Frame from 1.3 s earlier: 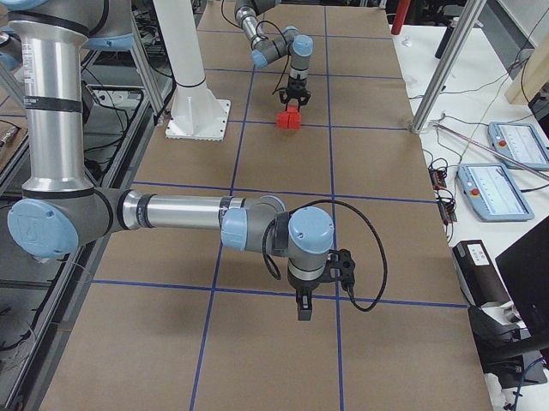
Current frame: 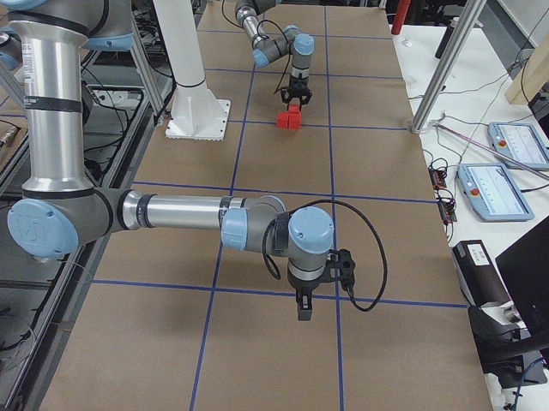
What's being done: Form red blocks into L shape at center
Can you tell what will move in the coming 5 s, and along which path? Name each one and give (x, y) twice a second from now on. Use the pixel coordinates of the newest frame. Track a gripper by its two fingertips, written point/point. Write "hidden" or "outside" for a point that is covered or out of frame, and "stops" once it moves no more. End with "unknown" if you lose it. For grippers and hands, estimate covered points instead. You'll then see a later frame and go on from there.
robot's left gripper: (299, 111)/(288, 111) (298, 112)/(288, 111) (298, 113)/(287, 112) (299, 113)/(289, 112) (301, 112)/(291, 112) (301, 113)/(290, 112) (300, 113)/(290, 112) (300, 113)/(289, 113) (301, 113)/(288, 112) (305, 109)/(287, 108) (325, 87)/(307, 89)

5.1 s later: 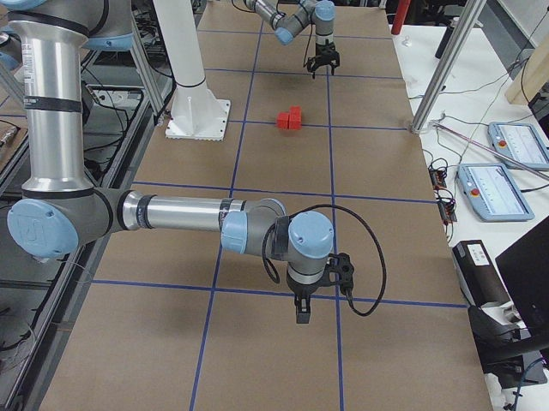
robot's left gripper: (331, 76)/(313, 79) (331, 23)/(320, 30) outside outside outside outside outside stops
robot's right gripper: (300, 282)/(301, 316) (299, 283)/(300, 317) (299, 283)/(300, 317) (299, 283)/(301, 316) (297, 287)/(297, 320) (293, 286)/(294, 319) (293, 276)/(293, 309) (289, 274)/(288, 307) (287, 275)/(286, 308) stops

